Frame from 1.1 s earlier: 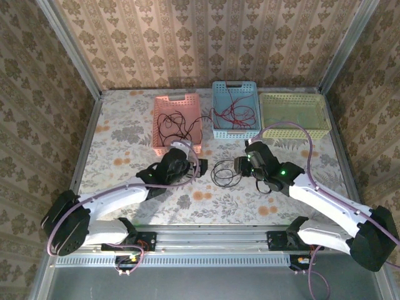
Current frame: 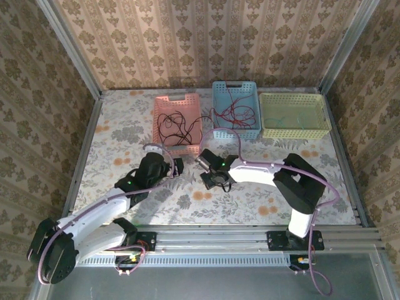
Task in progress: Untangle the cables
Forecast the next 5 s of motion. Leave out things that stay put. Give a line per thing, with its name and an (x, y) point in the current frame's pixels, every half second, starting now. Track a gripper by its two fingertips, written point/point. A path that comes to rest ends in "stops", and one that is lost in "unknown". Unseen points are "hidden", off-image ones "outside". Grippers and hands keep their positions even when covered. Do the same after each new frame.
thin black cable: hidden (213, 160) (176, 103) (175, 119) (175, 125) (175, 125) (177, 119) stops
pink plastic basket: (177, 124) (177, 124) (177, 124) (177, 124) (177, 124) (177, 124) (181, 116) stops
long black cable: (179, 128) (179, 128) (179, 128) (179, 128) (179, 128) (179, 128) (181, 121) stops
robot's left gripper: (160, 162)/(179, 160) (157, 161)/(175, 159) (146, 168)/(164, 165) (139, 175)/(157, 171) (142, 171)/(161, 167) (151, 170)/(168, 164) (156, 148)/(172, 141) (144, 127)/(167, 123) (126, 154)/(148, 156) (116, 143)/(138, 142) (116, 143)/(138, 141)
robot's right gripper: (210, 177)/(211, 176) (210, 136)/(211, 136) (170, 85)/(171, 85) (165, 93)/(172, 91) (192, 113)/(205, 109) (241, 138)/(254, 138) (254, 142)/(269, 142) (256, 139)/(280, 141) (251, 151)/(273, 143) (262, 144)/(284, 141) (267, 137)/(289, 137)

